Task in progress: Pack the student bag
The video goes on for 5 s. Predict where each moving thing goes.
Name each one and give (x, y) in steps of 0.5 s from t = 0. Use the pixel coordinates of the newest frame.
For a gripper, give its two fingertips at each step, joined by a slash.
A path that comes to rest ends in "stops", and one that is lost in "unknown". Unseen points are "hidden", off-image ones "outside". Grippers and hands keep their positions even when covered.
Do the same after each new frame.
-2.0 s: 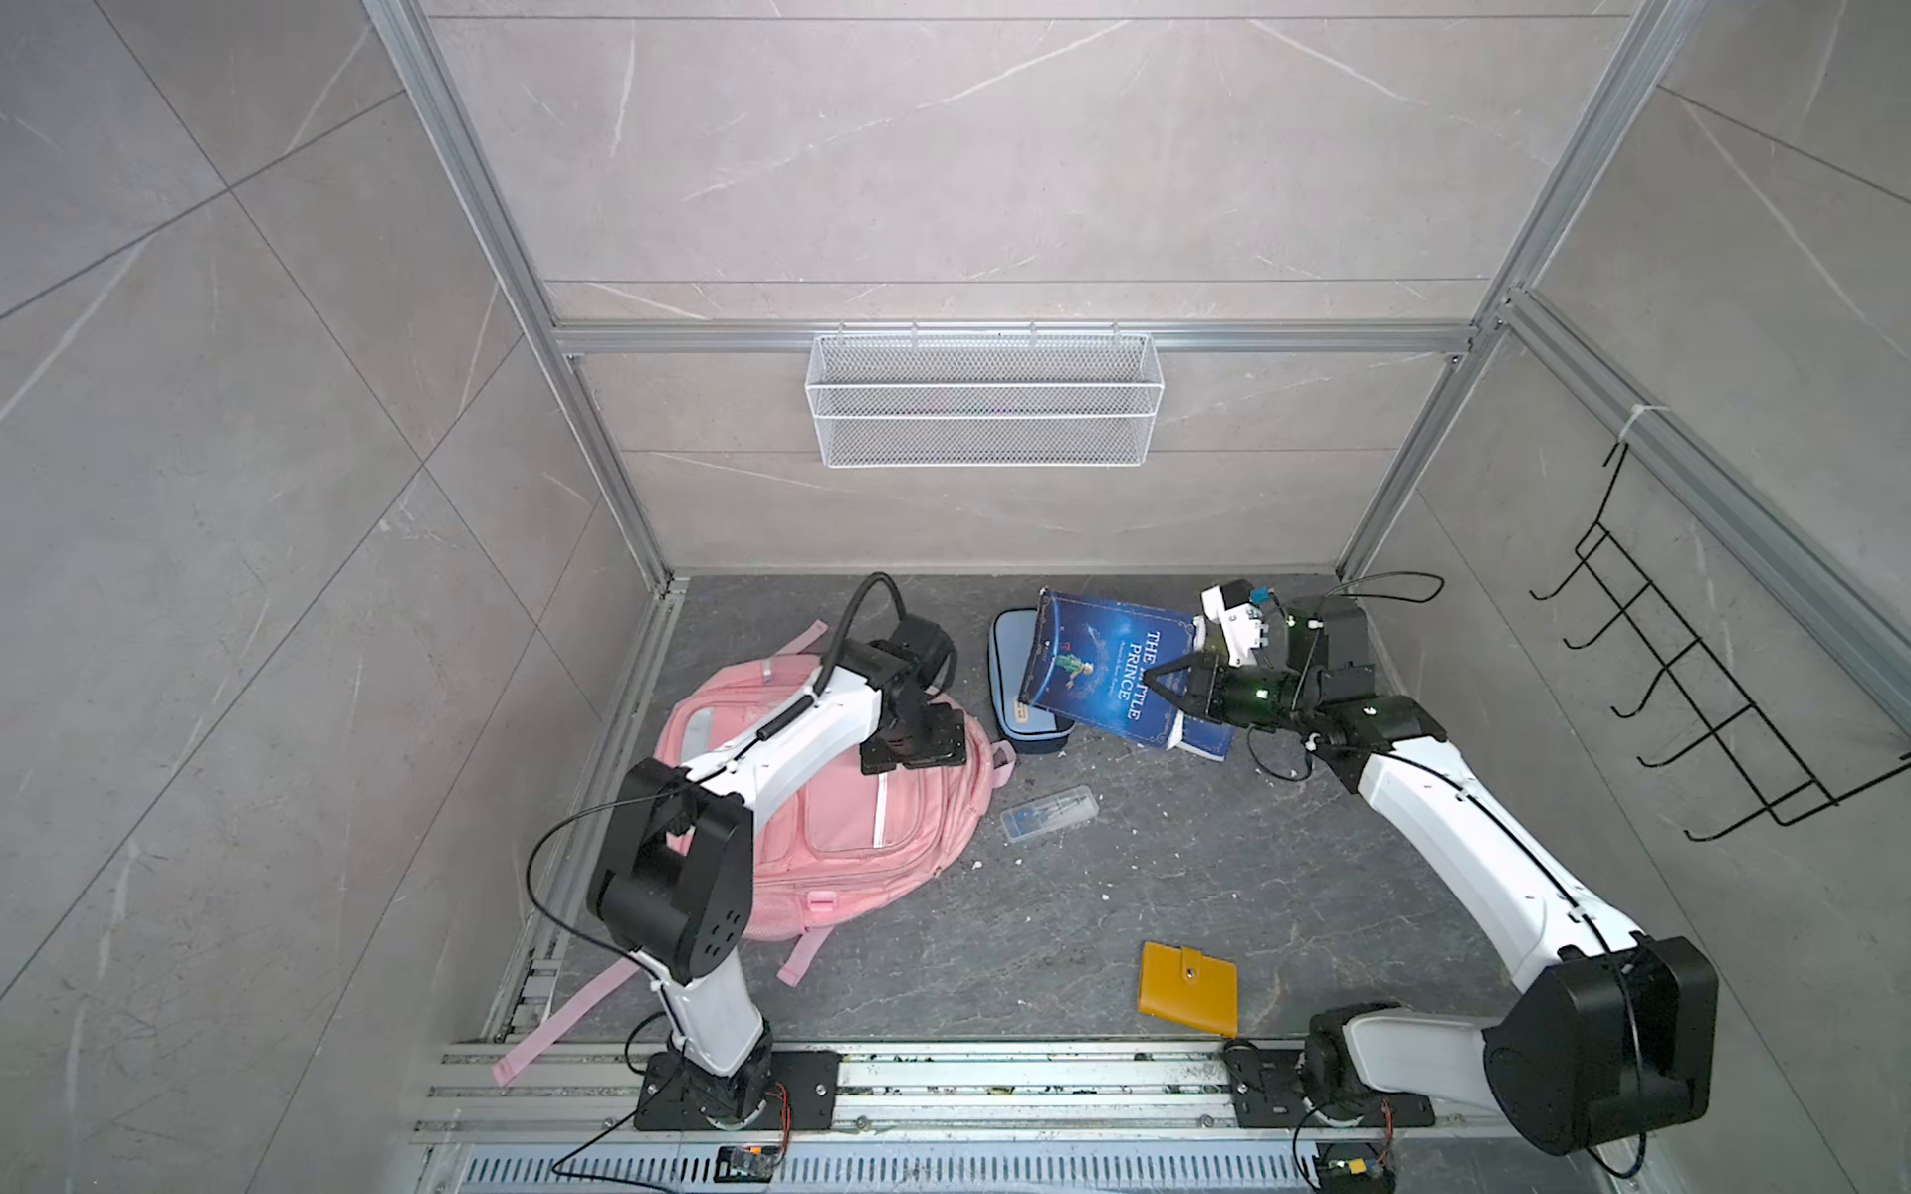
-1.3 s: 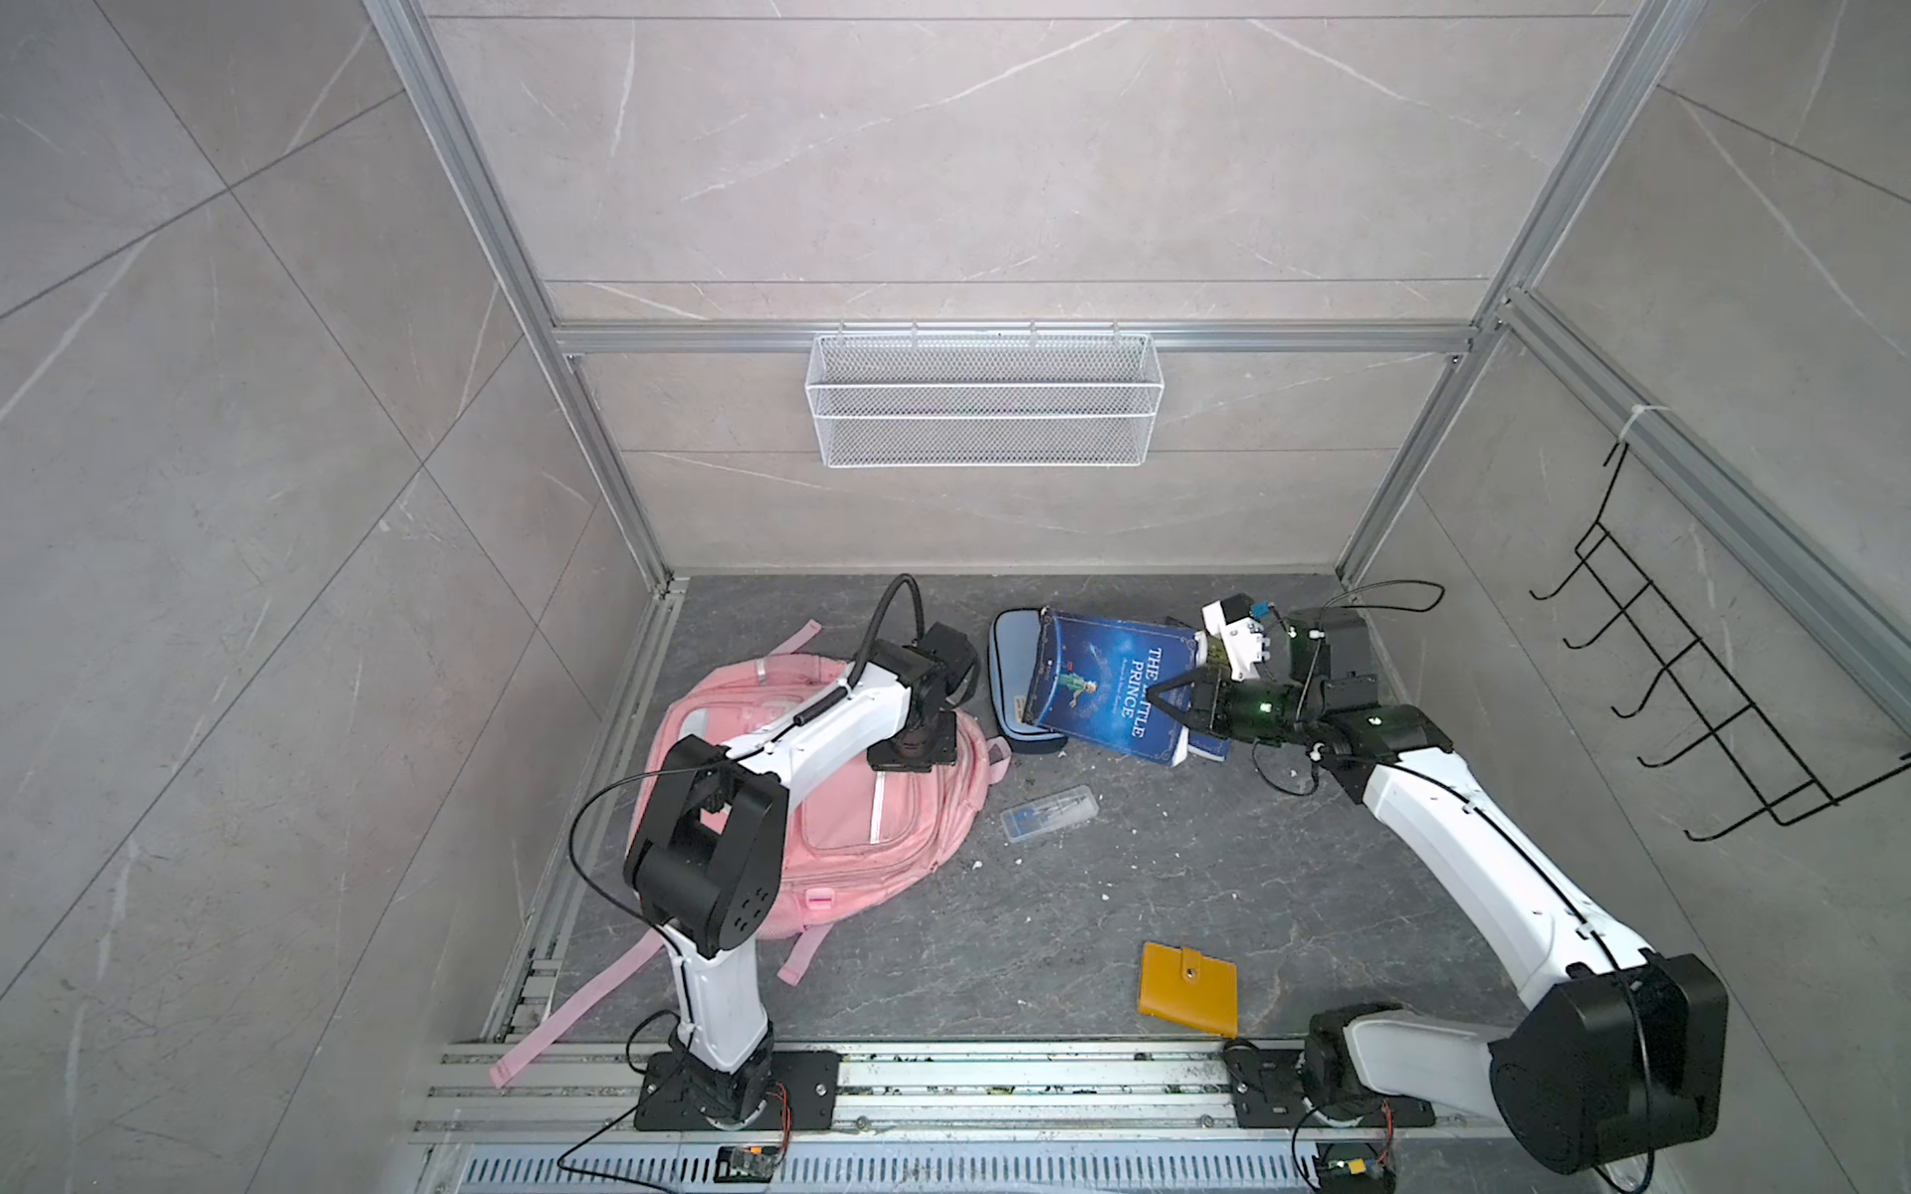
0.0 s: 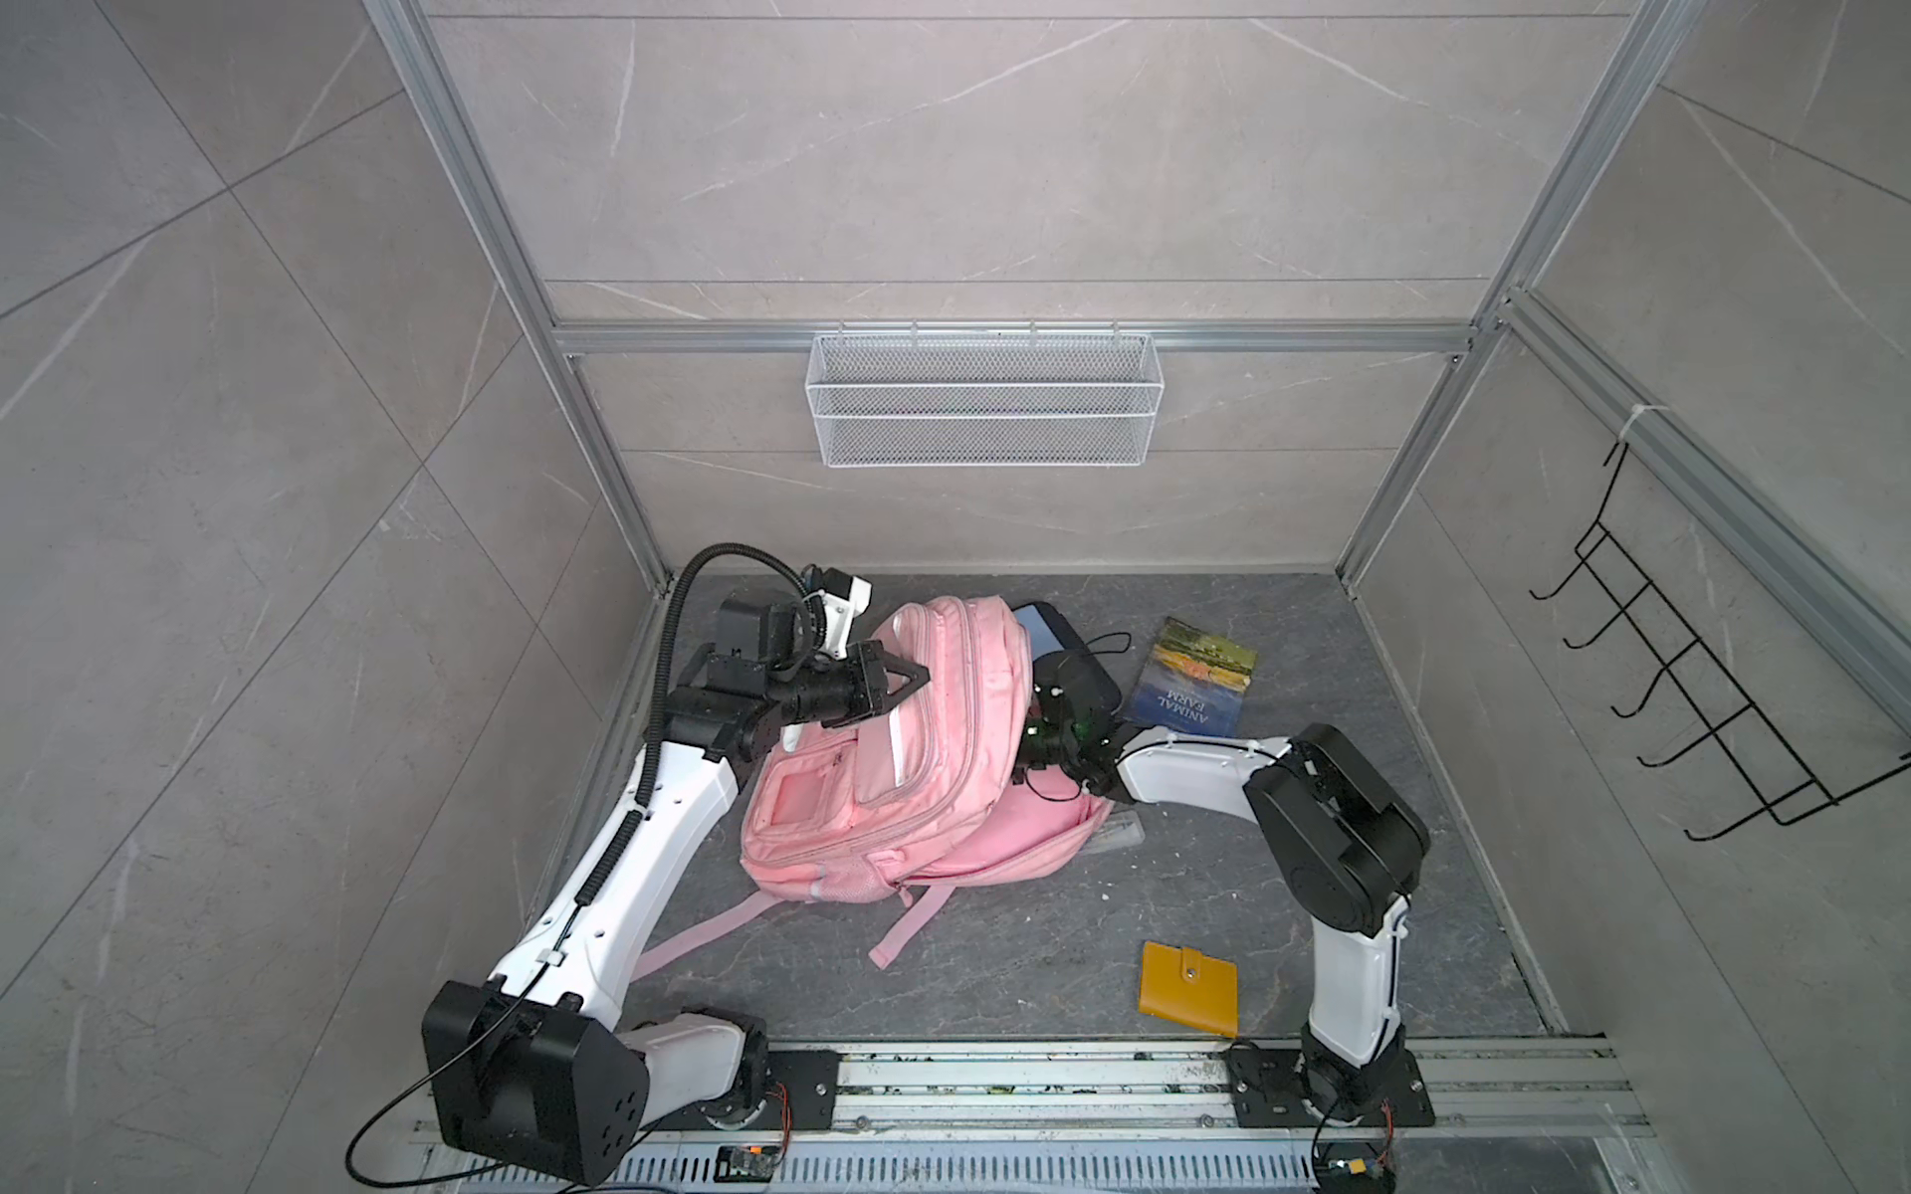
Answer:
pink backpack: (917, 758) (888, 764) (859, 771) (839, 771) stops
Animal Farm book: (1191, 690) (1191, 690) (1191, 690) (1191, 690) (1191, 690) (1191, 690) (1191, 687) (1198, 689) (1121, 670) (1006, 696) (985, 806)
blue pencil case: (1060, 666) (1059, 667) (1057, 668) (1057, 669) (1055, 669) (1038, 654) (1027, 643) stops
left gripper: (929, 675)/(923, 684) (920, 688)/(913, 701) (911, 702)/(903, 718) (1013, 700)/(1004, 724) (1143, 697)/(1132, 721) (1175, 698)/(1165, 719) (1173, 696)/(1164, 715) (1174, 702)/(1165, 716) (1090, 630)/(1083, 646) (935, 624)/(929, 639) (961, 690)/(952, 704)
right gripper: (982, 725)/(988, 740) (1067, 698)/(1079, 727) (1152, 671)/(1170, 713) (1216, 669)/(1246, 713) (1233, 669)/(1268, 718) (1228, 662)/(1261, 718) (1223, 666)/(1249, 716) (1212, 695)/(1230, 721) (1135, 687)/(1145, 698) (1027, 710)/(1036, 719) (1018, 800)/(1027, 806)

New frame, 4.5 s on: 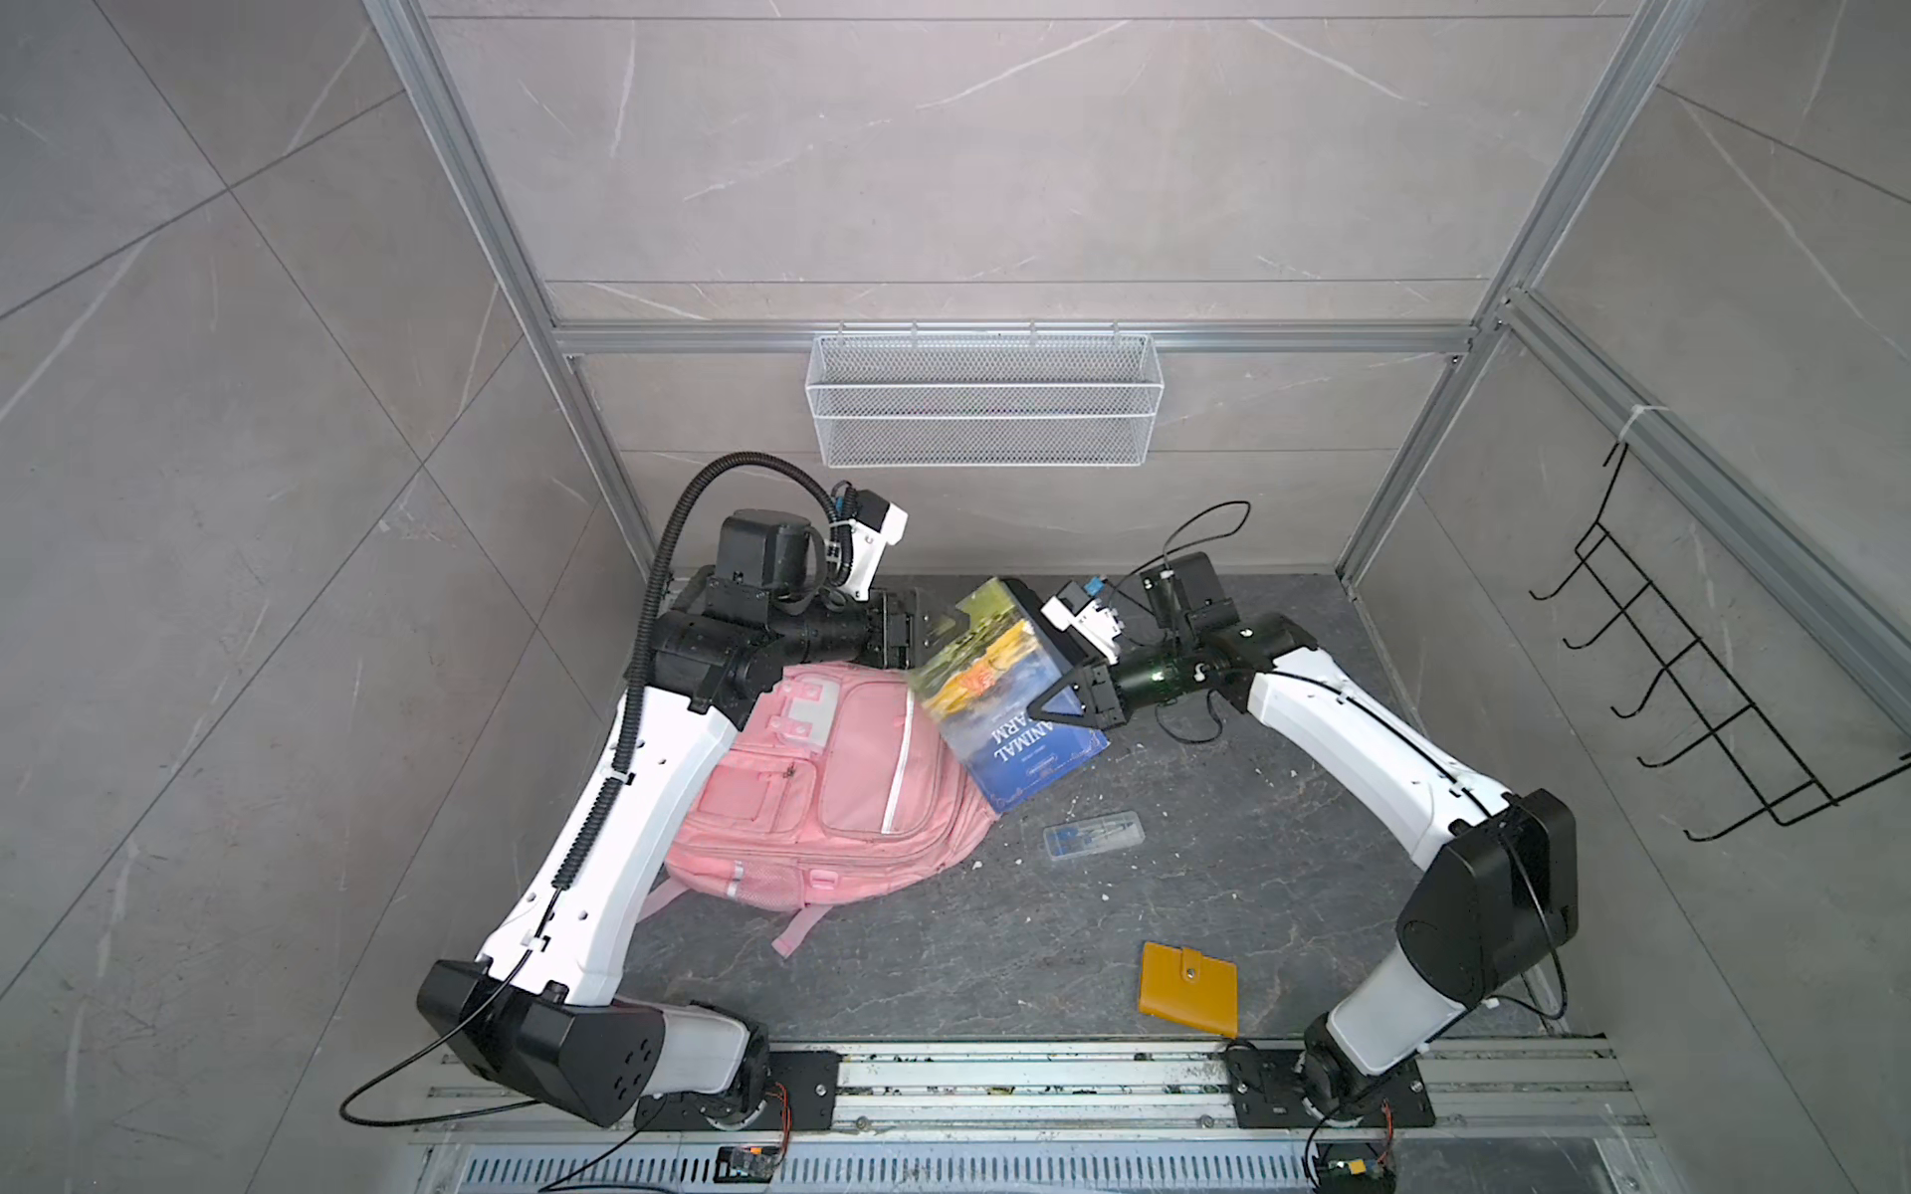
Animal Farm book: (1006, 696) (985, 806) (1006, 827) (1002, 831) (1002, 833) (989, 788) (988, 726) (1012, 679) (1070, 666) (1126, 682) (1129, 693)
left gripper: (935, 624)/(929, 639) (961, 690)/(952, 704) (967, 734)/(959, 746) (982, 764)/(973, 772) (979, 774)/(972, 782) (959, 739)/(953, 748) (953, 687)/(947, 696) (953, 651)/(946, 662) (942, 680)/(933, 700) (987, 756)/(975, 770) (975, 760)/(963, 769)
right gripper: (1027, 710)/(1036, 719) (1018, 800)/(1027, 806) (1033, 827)/(1042, 830) (1031, 831)/(1040, 834) (1032, 829)/(1041, 832) (1076, 744)/(1092, 758) (1074, 682)/(1090, 698) (1044, 668)/(1053, 677) (1098, 657)/(1107, 665) (1148, 671)/(1157, 680) (1153, 684)/(1162, 693)

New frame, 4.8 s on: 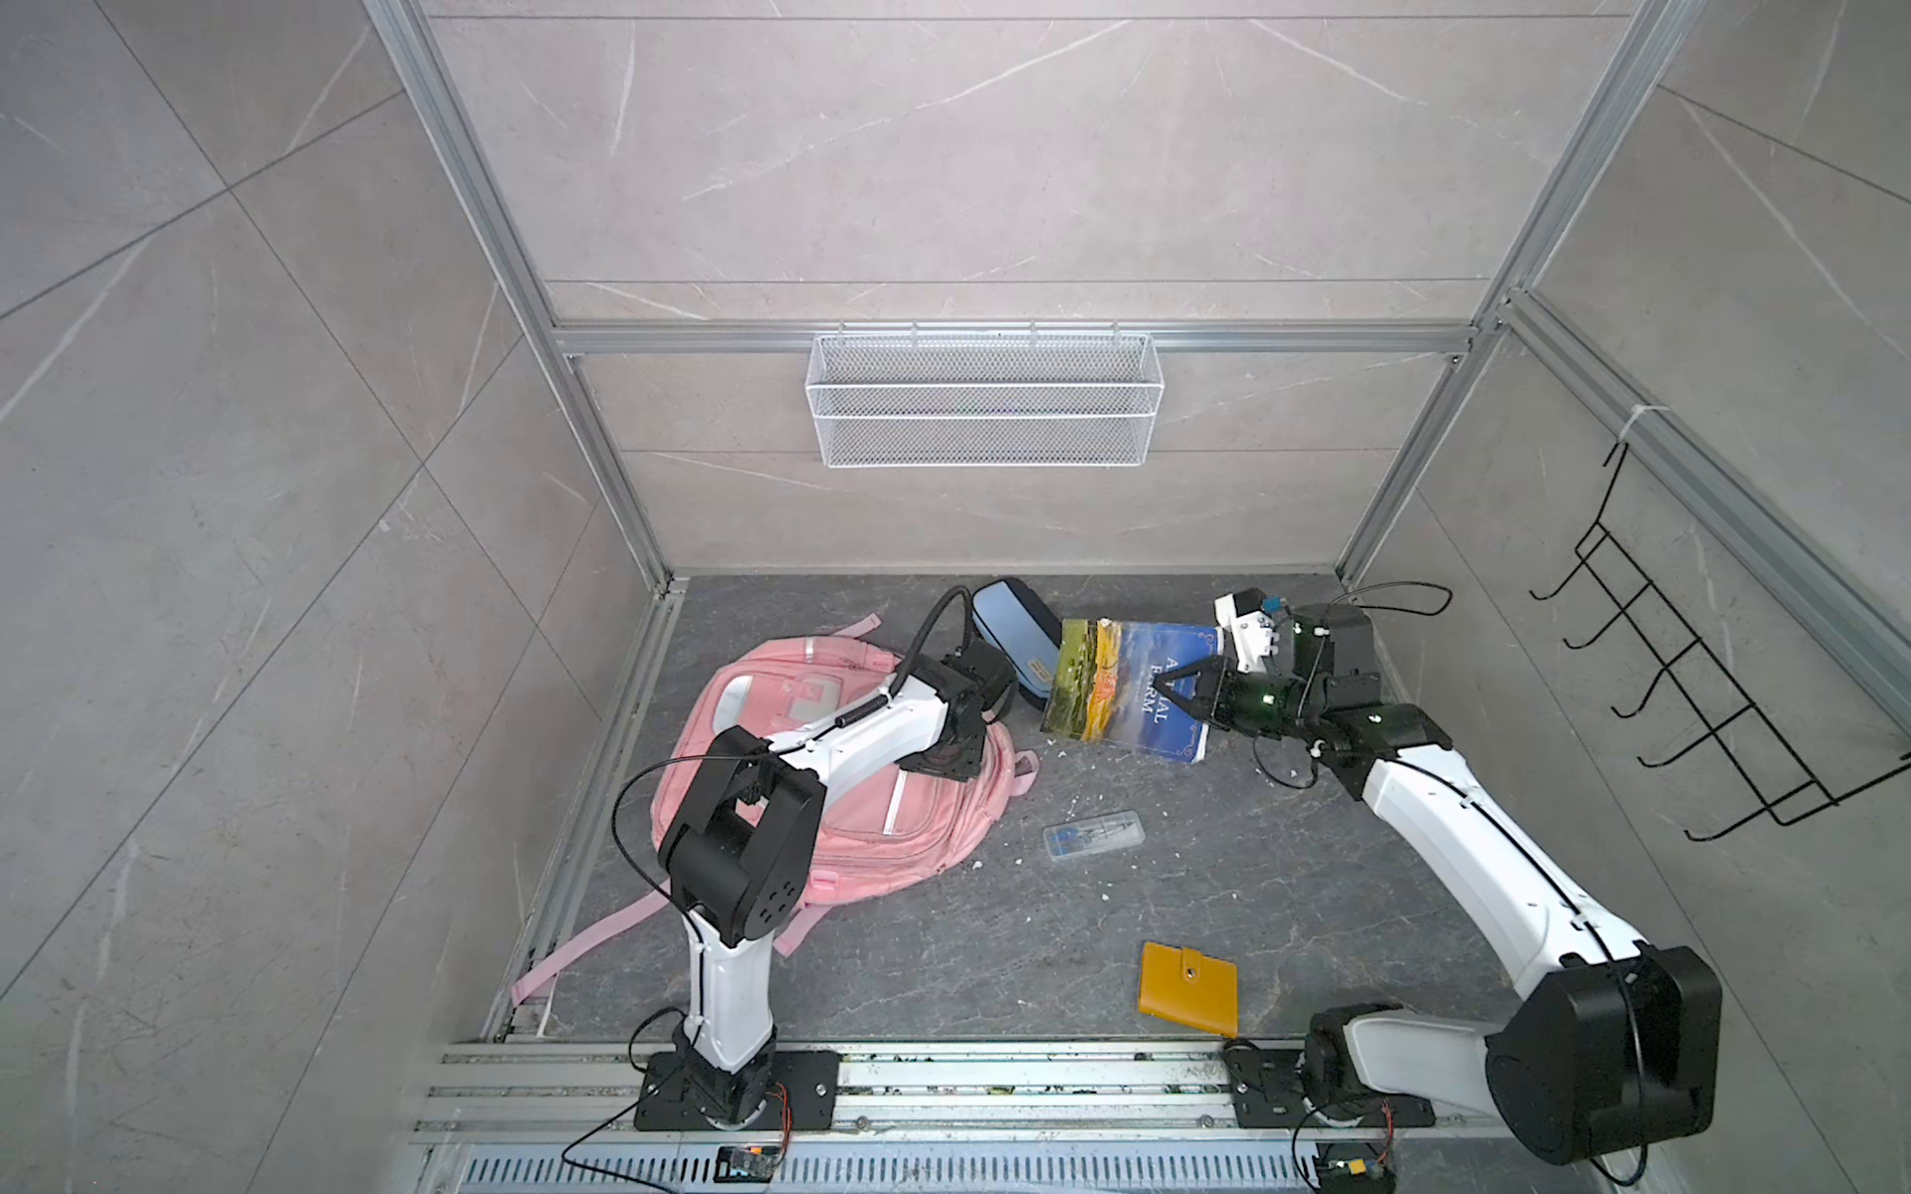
pink backpack: (833, 770) (838, 769) (868, 765) (904, 769) (908, 767) (903, 766) (888, 769) (864, 777) stops
Animal Farm book: (1129, 690) (1117, 698) (1046, 712) (955, 716) hidden hidden hidden hidden hidden hidden hidden
left gripper: (979, 761)/(967, 770) (951, 744)/(941, 754) (883, 690)/(877, 701) (919, 688)/(913, 696) (921, 684)/(915, 693) (914, 682)/(908, 693) (920, 692)/(911, 706) (929, 738)/(912, 762) (883, 816)/(848, 863) (843, 882)/(780, 965) (835, 872)/(797, 933)
right gripper: (1153, 681)/(1162, 690) (1141, 690)/(1150, 698) (1071, 704)/(1080, 714) (981, 713)/(989, 725) (972, 711)/(979, 727) (987, 701)/(999, 720) (1024, 697)/(1040, 719) (1044, 728)/(1066, 757) (1006, 751)/(1036, 784) stops

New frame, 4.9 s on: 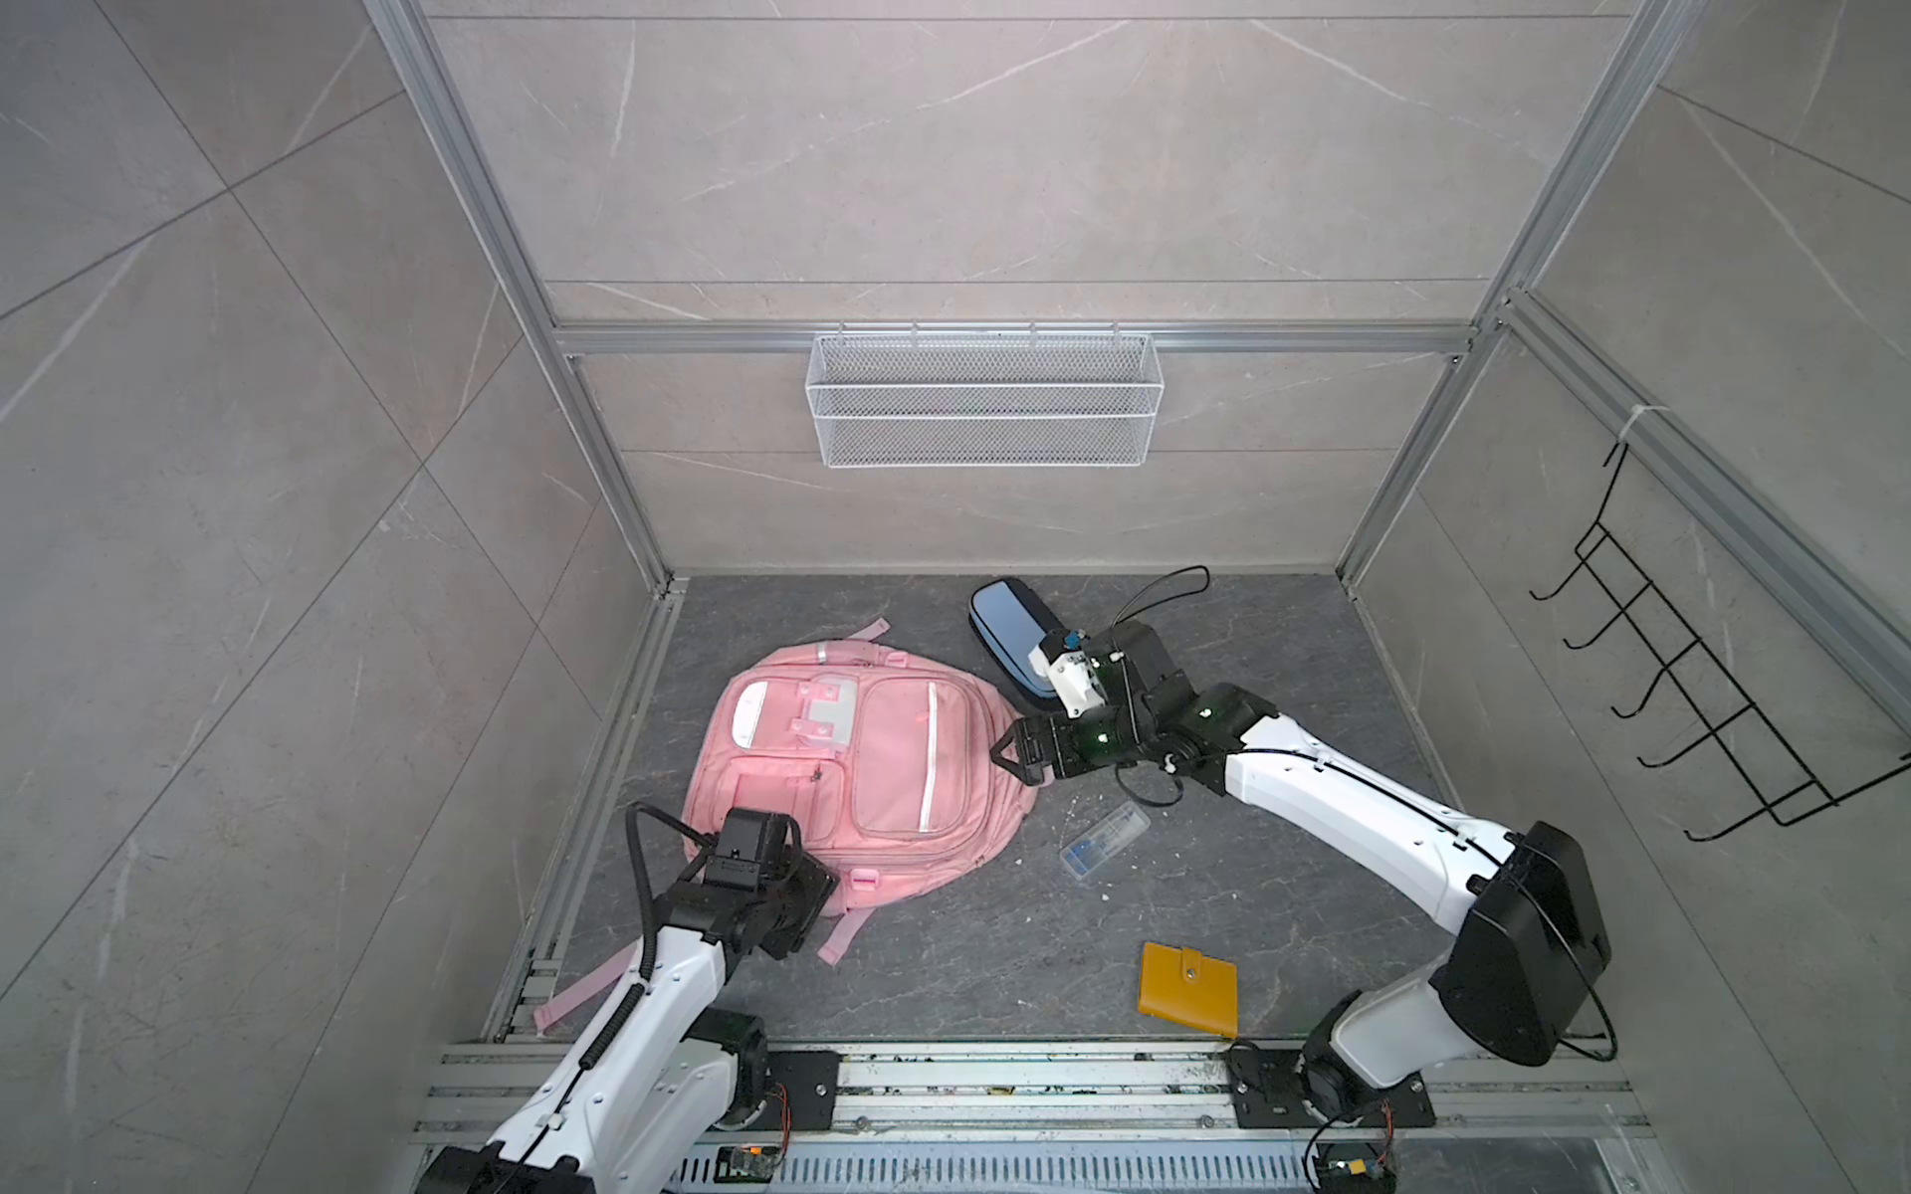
pink backpack: (857, 773) (860, 758) (887, 716) (892, 708) (897, 704) (899, 704) (894, 707) (884, 716) (878, 731) (846, 744) (827, 751)
left gripper: (836, 878)/(794, 943) (833, 851)/(809, 893) (851, 764)/(833, 791) (860, 743)/(843, 766) (867, 736)/(852, 757) (869, 731)/(854, 752) (867, 735)/(850, 757) (852, 738)/(824, 775) (823, 733)/(773, 804) (861, 799)/(786, 879) (887, 850)/(838, 901)
right gripper: (991, 749)/(1021, 782) (994, 770)/(1039, 803) (959, 848)/(1024, 872) (914, 825)/(969, 848) (893, 778)/(934, 808) (893, 761)/(924, 787) (919, 757)/(936, 774) (970, 769)/(982, 781) (1000, 780)/(1012, 795) (958, 824)/(979, 841) (924, 861)/(950, 876)

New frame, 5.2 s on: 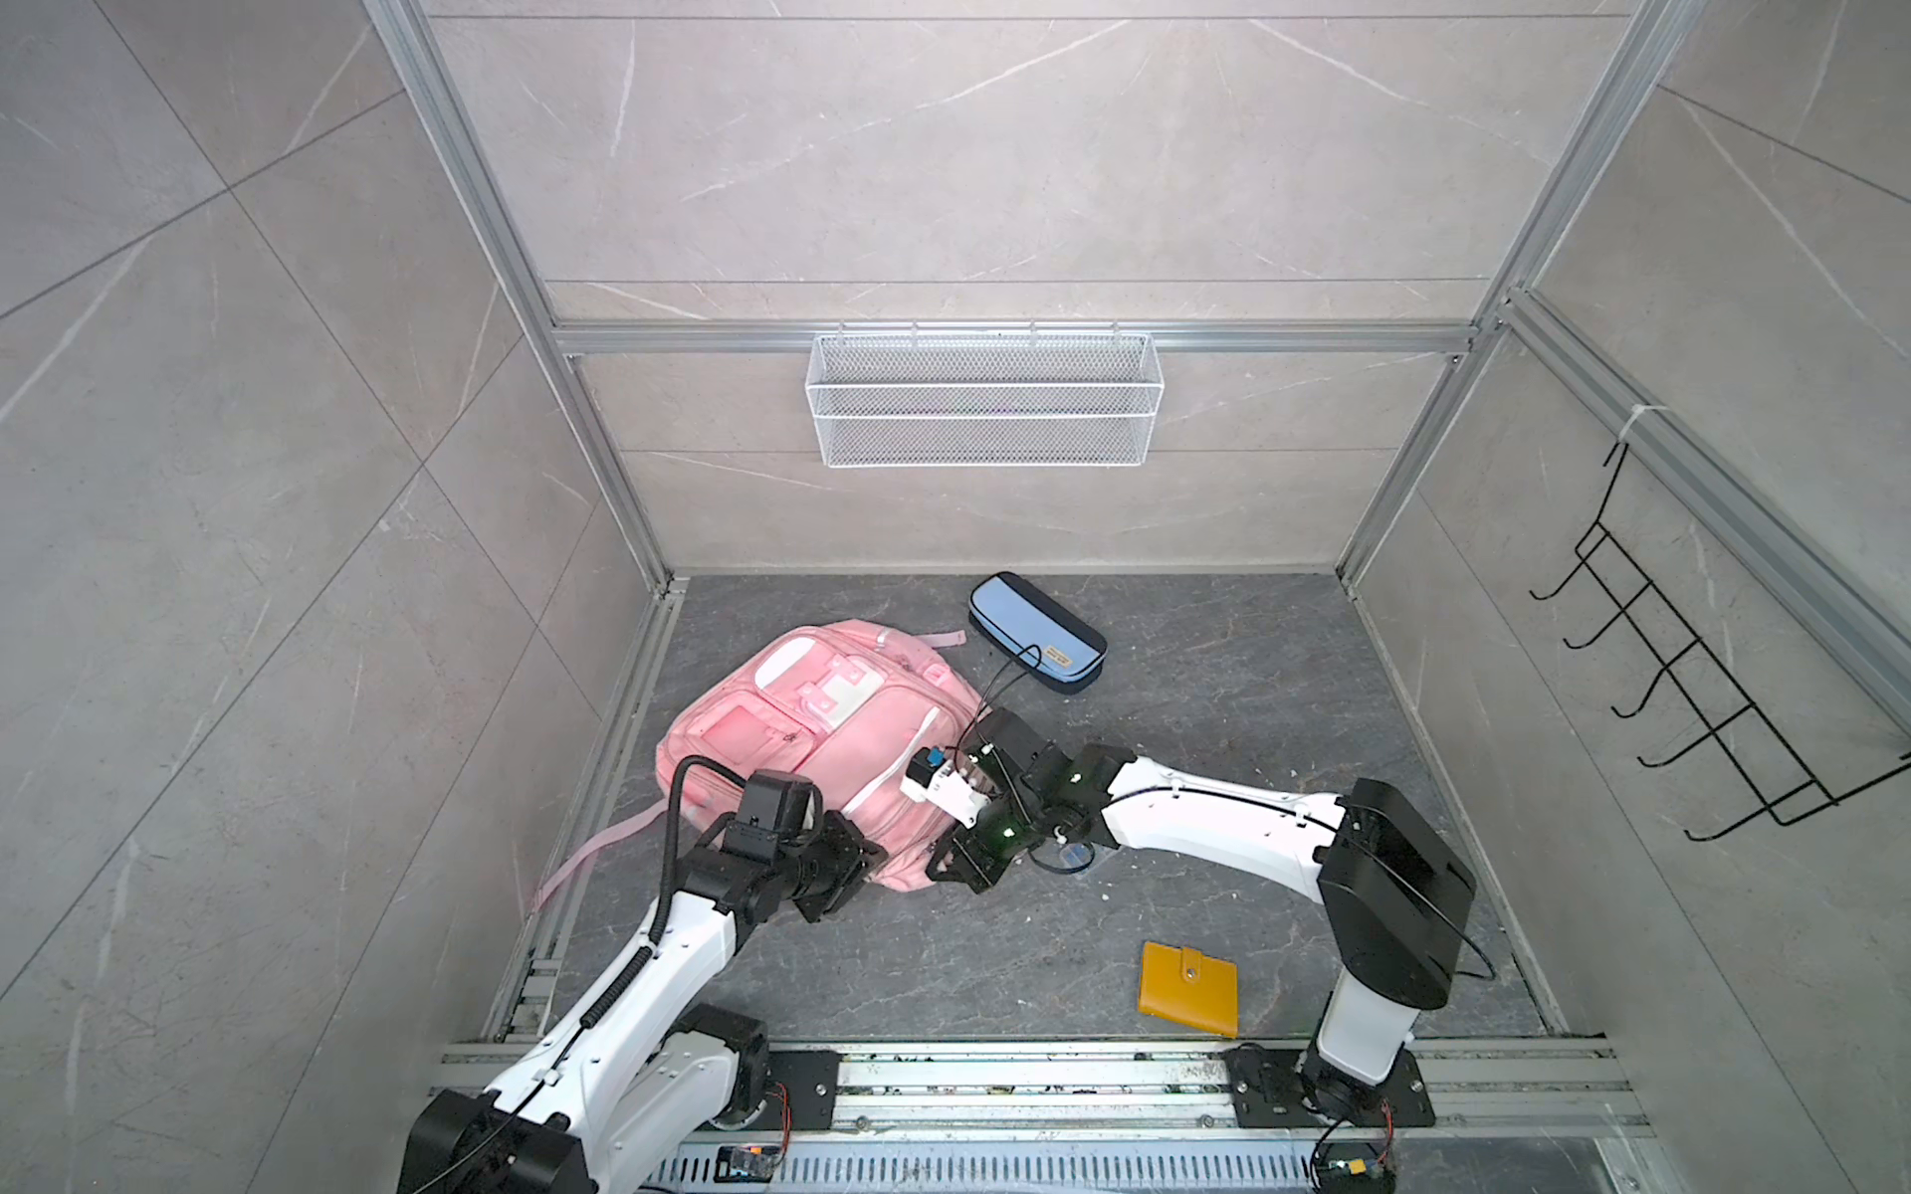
pink backpack: (827, 752) (840, 749) (857, 749) (839, 764) (837, 764) (839, 764) (856, 767) stops
left gripper: (884, 854)/(857, 887) (872, 846)/(852, 869) (842, 839)/(815, 872) (899, 824)/(884, 857) (922, 837)/(907, 880) (935, 833)/(917, 878) (945, 831)/(924, 881) (942, 838)/(923, 885) (948, 841)/(927, 881) (938, 820)/(907, 857) (909, 801)/(854, 842)
right gripper: (926, 869)/(950, 881) (987, 827)/(1001, 839) (1024, 770)/(1036, 782) (961, 827)/(976, 836) (955, 820)/(969, 829) (961, 806)/(973, 815) (1000, 738)/(1011, 746) (1002, 716)/(1012, 726) (999, 727)/(1023, 743) (983, 717)/(1024, 734) (966, 700)/(1012, 706)

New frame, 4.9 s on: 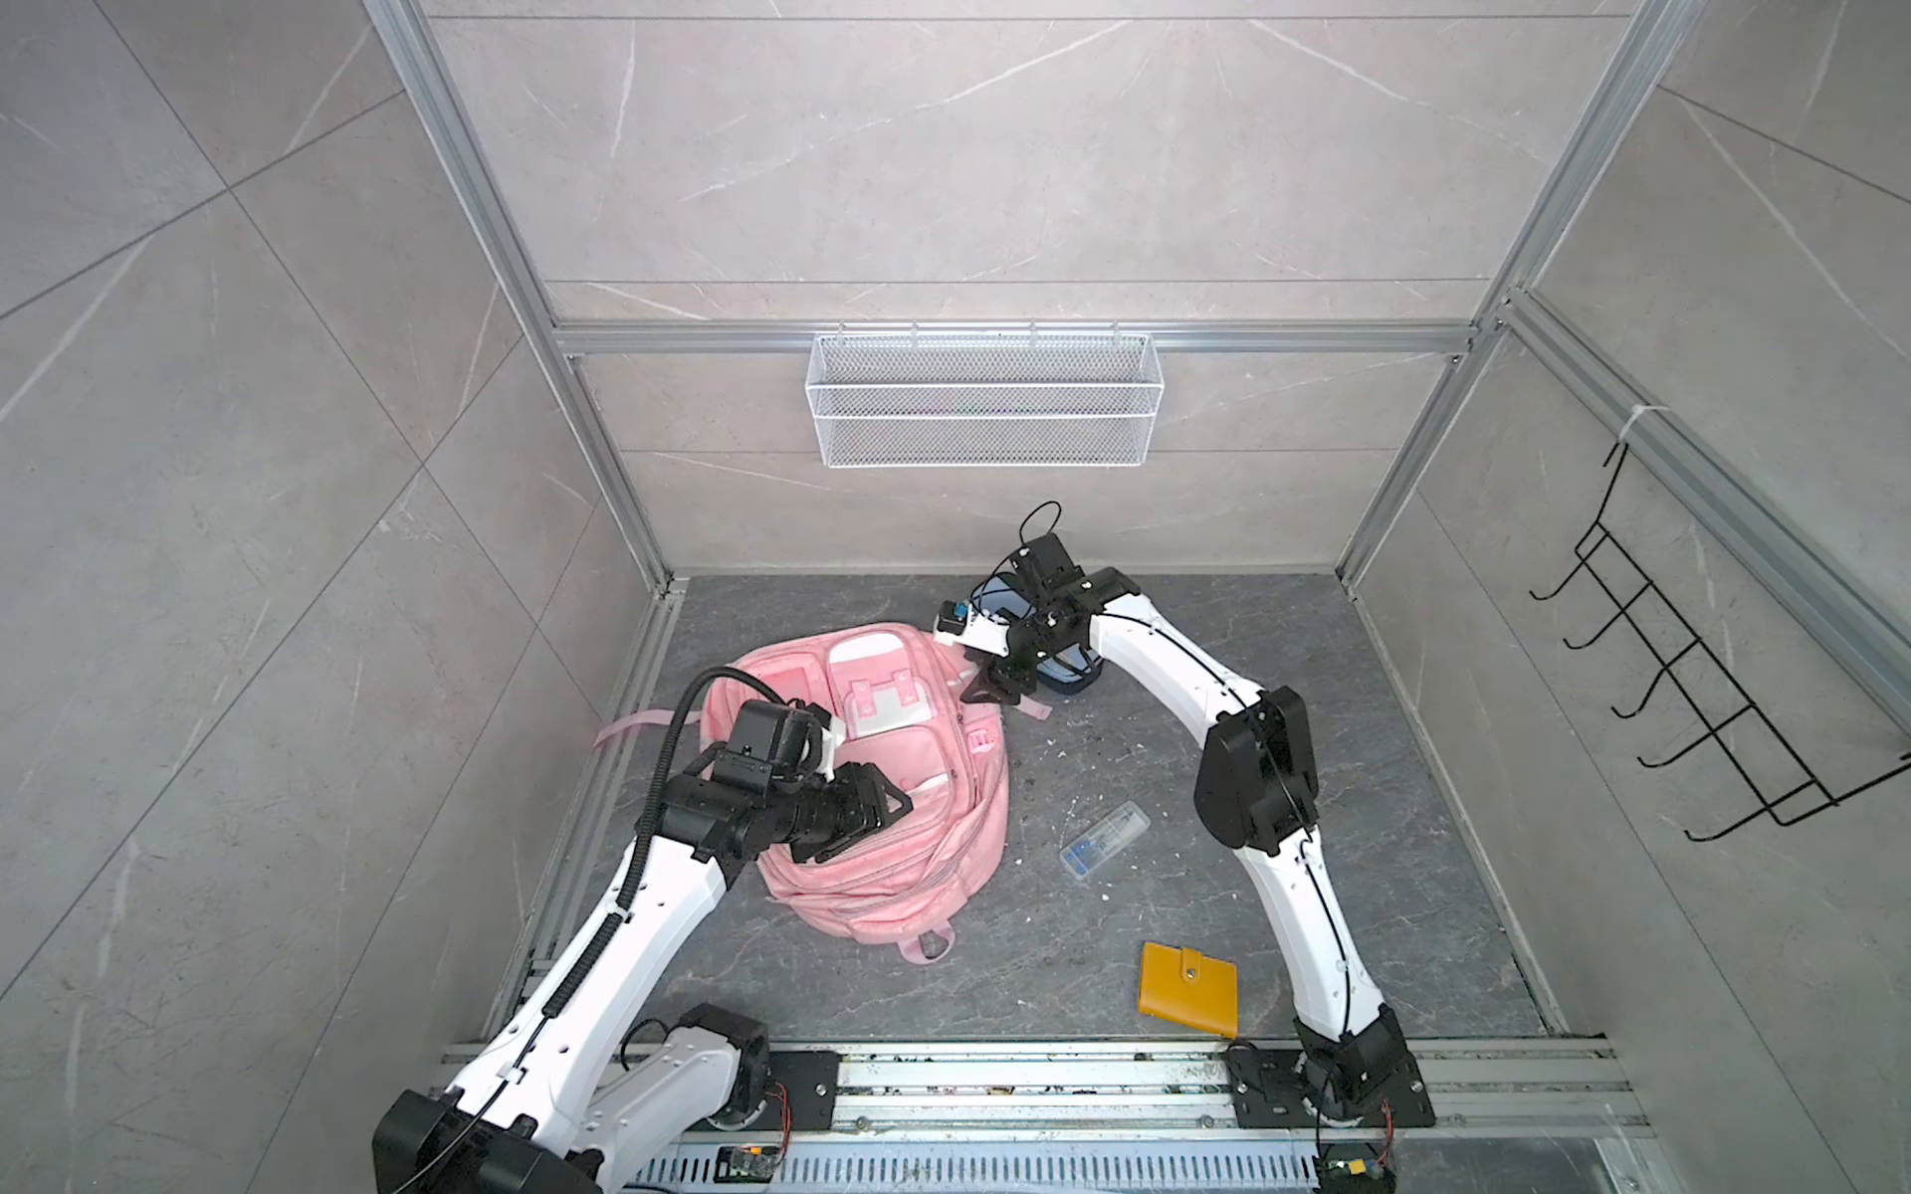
left gripper: (911, 800)/(869, 833) (901, 803)/(819, 863) (878, 802)/(806, 867) (875, 812)/(806, 878) (871, 825)/(802, 889) (865, 841)/(799, 904) (863, 839)/(797, 904) (863, 839)/(797, 904) (866, 835)/(803, 896) (890, 811)/(849, 843) (908, 806)/(896, 851)
right gripper: (964, 696)/(1009, 704) (969, 714)/(1016, 713) (959, 735)/(1003, 729) (959, 739)/(999, 733) (958, 753)/(988, 747) (953, 764)/(979, 758) (955, 765)/(979, 760) (955, 754)/(979, 751) (957, 748)/(981, 749) (967, 739)/(991, 743) (985, 713)/(1009, 722)

